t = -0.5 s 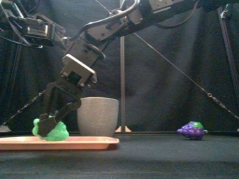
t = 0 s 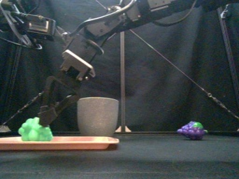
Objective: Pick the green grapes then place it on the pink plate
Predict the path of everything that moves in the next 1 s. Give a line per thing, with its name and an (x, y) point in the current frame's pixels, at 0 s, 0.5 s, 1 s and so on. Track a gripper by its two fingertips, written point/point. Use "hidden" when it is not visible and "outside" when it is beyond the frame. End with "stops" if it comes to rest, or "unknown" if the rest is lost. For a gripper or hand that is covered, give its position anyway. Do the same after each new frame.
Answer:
right gripper: (42, 125)/(49, 123) (75, 51)/(76, 49) (122, 22)/(123, 23)

